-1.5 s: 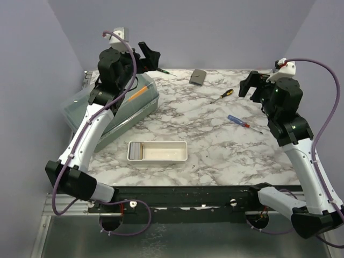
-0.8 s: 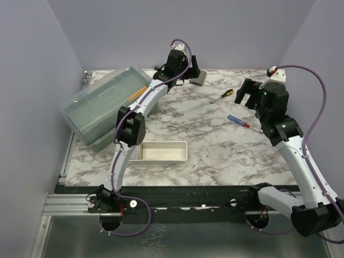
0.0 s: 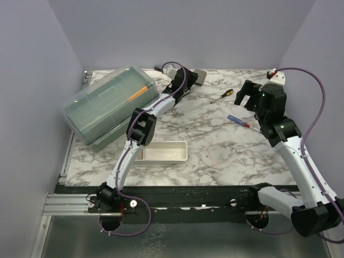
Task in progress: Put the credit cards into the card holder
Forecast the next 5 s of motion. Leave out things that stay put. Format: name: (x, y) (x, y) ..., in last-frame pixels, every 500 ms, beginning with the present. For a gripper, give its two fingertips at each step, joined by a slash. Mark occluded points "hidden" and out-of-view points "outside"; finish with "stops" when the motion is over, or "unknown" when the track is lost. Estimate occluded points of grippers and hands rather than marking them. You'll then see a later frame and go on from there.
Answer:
grey card holder: (198, 77) (198, 77) (198, 77) (200, 94) (202, 122) (206, 132) (209, 138) (212, 144) (213, 143) (212, 138) (212, 125)
robot's left gripper: (189, 82)/(194, 74) (189, 86)/(194, 78) (191, 83)/(193, 80) (194, 85)/(194, 85) (201, 119)/(201, 119) (202, 136)/(202, 136) (206, 138)/(206, 138) (207, 138)/(207, 138) (212, 137)/(212, 137) (203, 142)/(208, 137) (199, 120)/(210, 120)
robot's right gripper: (239, 93)/(259, 98) (238, 93)/(257, 99) (234, 94)/(253, 100) (234, 101)/(253, 107) (227, 128)/(241, 137) (217, 139)/(223, 149) (217, 136)/(218, 145) (219, 143)/(219, 153) (219, 143)/(217, 151) (220, 139)/(220, 140) (219, 113)/(219, 113)

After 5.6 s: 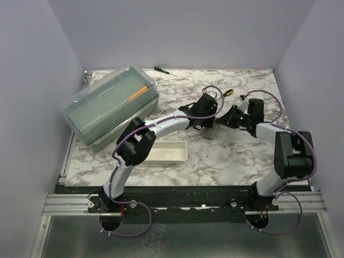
robot's left gripper: (203, 121)/(211, 123) (205, 123)/(209, 125) (204, 125)/(207, 125) (206, 126)/(206, 126) (194, 129)/(194, 129) (202, 126)/(202, 126) (195, 127)/(201, 128) (191, 132)/(198, 133) (189, 133)/(193, 134) (190, 130)/(200, 132) (195, 128)/(207, 131)
robot's right gripper: (216, 121)/(217, 121) (216, 122)/(217, 122) (216, 122)/(216, 123) (215, 123)/(216, 124) (215, 122)/(218, 124) (209, 124)/(221, 128) (201, 131)/(215, 132) (207, 135)/(214, 136) (212, 134)/(217, 136) stops

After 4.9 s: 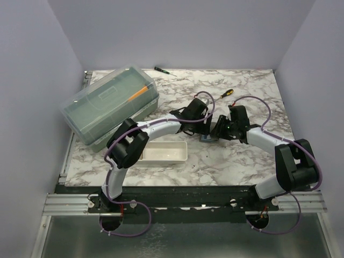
robot's left gripper: (195, 129)/(208, 132) (196, 127)/(197, 127) (197, 124)/(197, 124) (197, 125)/(197, 125) (197, 126)/(197, 126) (196, 126)/(196, 126) (194, 125)/(194, 125) (193, 125)/(193, 125) stops
robot's right gripper: (211, 134)/(217, 135) (210, 134)/(218, 136) (207, 133)/(221, 136) (201, 133)/(216, 134) (201, 134)/(216, 134) (209, 129)/(223, 131) (219, 126)/(234, 130) (217, 126)/(232, 128) (198, 127)/(208, 126) (198, 133)/(208, 133) (198, 131)/(207, 132)

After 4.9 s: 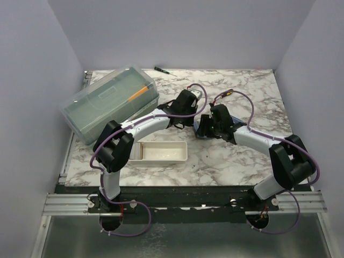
robot's left gripper: (193, 122)/(193, 122) (193, 122)/(193, 122) (193, 122)/(193, 122) (193, 123)/(193, 123) (193, 123)/(193, 123) (193, 123)/(193, 123) (193, 122)/(193, 122) (193, 122)/(193, 122) (190, 121)/(190, 121) (183, 124)/(184, 124) (181, 118)/(192, 122)
robot's right gripper: (198, 132)/(206, 132) (199, 129)/(209, 130) (198, 131)/(208, 132) (197, 131)/(209, 131) (204, 127)/(213, 128) (206, 126)/(217, 127) (205, 125)/(219, 126) (208, 123)/(223, 125) (220, 124)/(235, 127) (205, 122)/(216, 124) (207, 126)/(215, 128)

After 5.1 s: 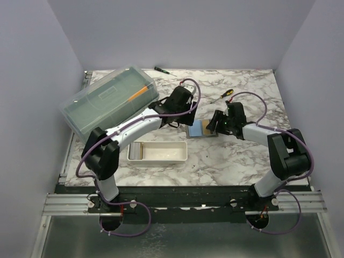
gold credit card: (141, 151) (141, 151) (141, 151) (141, 151) (141, 151) (140, 151) (140, 150) (143, 148) (191, 127) (212, 126) (210, 130)
robot's left gripper: (181, 118)/(193, 121) (163, 126)/(177, 128) (132, 122)/(149, 120) (129, 117)/(147, 116) (129, 117)/(147, 117) (129, 117)/(147, 117) (129, 117)/(147, 117) (128, 114)/(146, 114) (149, 115)/(165, 115) (191, 124)/(198, 124) (196, 123)/(199, 123)
robot's right gripper: (207, 127)/(215, 130) (207, 127)/(219, 131) (153, 136)/(163, 139) (133, 148)/(143, 152) (133, 150)/(140, 153) (137, 152)/(139, 153) (139, 152)/(139, 152) (142, 150)/(142, 150) (191, 123)/(191, 123) (214, 129)/(214, 129) (214, 130)/(214, 130)

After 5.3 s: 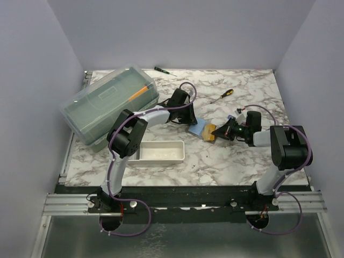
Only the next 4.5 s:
gold credit card: (210, 132) (209, 132) (208, 130) (206, 128) (205, 127) (203, 127) (200, 126) stops
robot's left gripper: (194, 123)/(196, 123) (195, 123)/(196, 123) (195, 123)/(196, 123) (195, 124)/(196, 123) (190, 122)/(196, 121) (187, 123)/(188, 123) (187, 124)/(188, 124) (187, 126)/(188, 125) (186, 124)/(188, 123) (191, 122)/(194, 122)
robot's right gripper: (213, 133)/(213, 133) (212, 133)/(212, 133) (211, 130)/(211, 130) (209, 128)/(209, 128) (208, 128)/(208, 128) (203, 128)/(203, 128) (202, 125)/(205, 128) (200, 125)/(203, 127) (202, 128)/(204, 129) (202, 130)/(202, 130)

